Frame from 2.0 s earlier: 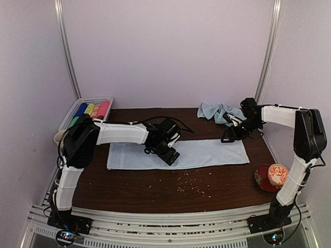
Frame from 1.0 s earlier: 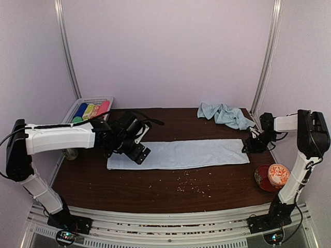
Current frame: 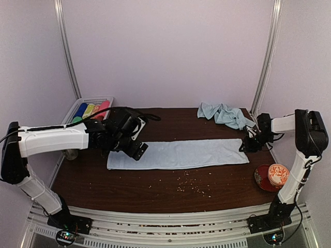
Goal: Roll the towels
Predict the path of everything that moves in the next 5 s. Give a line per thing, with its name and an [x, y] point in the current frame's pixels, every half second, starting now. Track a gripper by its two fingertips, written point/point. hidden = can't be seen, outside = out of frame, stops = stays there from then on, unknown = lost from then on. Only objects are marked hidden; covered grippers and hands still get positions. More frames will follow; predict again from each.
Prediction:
long light blue towel: [177, 154] [179, 154] [188, 153] [194, 152] [186, 153] [182, 153] stops
robot's left gripper: [127, 136]/[144, 149] [125, 136]/[143, 149] [124, 135]/[142, 148] [121, 133]/[139, 146] [118, 132]/[136, 144] stops
robot's right gripper: [239, 150]/[242, 151] [243, 150]/[243, 151] [267, 139]/[267, 139] [217, 133]/[217, 133] [187, 134]/[187, 134] [173, 134]/[173, 134] [169, 139]/[169, 139] [175, 141]/[175, 141] [181, 135]/[181, 135] [182, 134]/[182, 134] [174, 139]/[174, 139]

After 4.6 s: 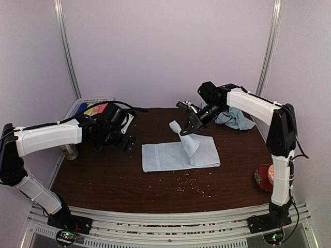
robot's left gripper: [117, 132]/[134, 143] [117, 133]/[135, 144] [118, 134]/[135, 145] [134, 137]/[150, 144] [146, 149]/[161, 150] [148, 154]/[161, 154] [149, 155]/[160, 155] [150, 155]/[158, 155] [154, 155]/[154, 155] [155, 148]/[155, 148] [153, 143]/[153, 143]
robot's right gripper: [181, 134]/[181, 134] [170, 143]/[171, 143] [160, 148]/[164, 148] [184, 127]/[190, 126] [200, 131]/[208, 129] stops

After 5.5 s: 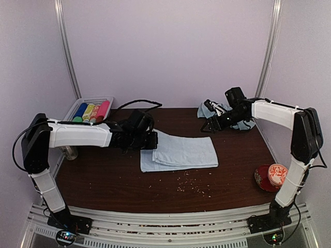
robot's left gripper: [155, 142]/[155, 142] [157, 134]/[157, 134] [156, 133]/[156, 133] [153, 141]/[153, 141] [148, 147]/[149, 147] [139, 153]/[150, 154] [148, 143]/[154, 144] [150, 144]/[151, 144] [146, 146]/[149, 147] [146, 143]/[154, 144] [145, 146]/[156, 147]
robot's right gripper: [201, 130]/[209, 128] [202, 130]/[212, 127] [203, 130]/[213, 127] [202, 130]/[213, 127] [202, 130]/[213, 127] [202, 130]/[213, 127] [203, 133]/[210, 131] [200, 142]/[204, 142] [200, 144]/[206, 143] [201, 141]/[209, 139] [202, 138]/[210, 136]

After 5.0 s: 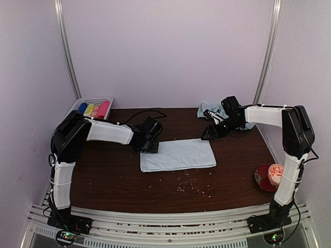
long light blue towel: [178, 155] [183, 151] [187, 148] [187, 148] [187, 148] [179, 152] [179, 162] [179, 162] [180, 162] [182, 156] [186, 145]
robot's left gripper: [145, 146]/[155, 147] [150, 143]/[160, 144] [160, 124]/[177, 130] [149, 96]/[169, 100] [118, 132]/[139, 137] [108, 137]/[128, 142] [106, 140]/[126, 144] [109, 145]/[129, 150] [112, 145]/[132, 151] [116, 145]/[135, 152] [132, 143]/[148, 157]
robot's right gripper: [202, 138]/[210, 136] [202, 138]/[210, 136] [210, 132]/[221, 130] [212, 137]/[224, 125] [216, 158]/[223, 140] [200, 177]/[202, 156] [162, 152]/[170, 130] [180, 128]/[192, 114] [176, 131]/[190, 119] [184, 131]/[197, 120] [194, 120]/[207, 110]

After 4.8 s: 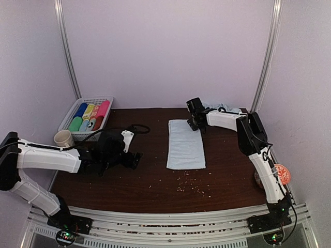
robot's left gripper: [124, 143]/[142, 154] [152, 146]/[161, 166] [171, 155]/[170, 174] [172, 160]/[170, 170] [170, 167]/[170, 167] [170, 167]/[170, 167] [170, 165]/[170, 166] [170, 166]/[170, 166] [170, 164]/[170, 169] [170, 163]/[169, 172] [170, 167]/[170, 173]
robot's right gripper: [195, 123]/[209, 114] [208, 107]/[222, 92] [220, 147]/[230, 127] [218, 147]/[228, 127] [216, 162]/[222, 140] [208, 182]/[206, 161] [201, 174]/[201, 157] [203, 168]/[204, 155] [204, 165]/[204, 164] stops

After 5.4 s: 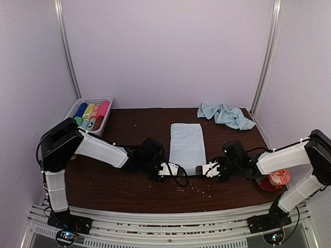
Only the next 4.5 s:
robot's left gripper: [171, 173]/[171, 173] [170, 170]/[168, 185] [174, 170]/[173, 187] [175, 168]/[175, 182] [174, 168]/[174, 180] [174, 159]/[177, 174] [182, 159]/[184, 166] [180, 158]/[184, 168] [185, 157]/[189, 167] [182, 160]/[186, 169]
robot's right gripper: [205, 172]/[205, 171] [208, 175]/[208, 175] [209, 168]/[209, 168] [208, 165]/[208, 165] [209, 164]/[210, 164] stops

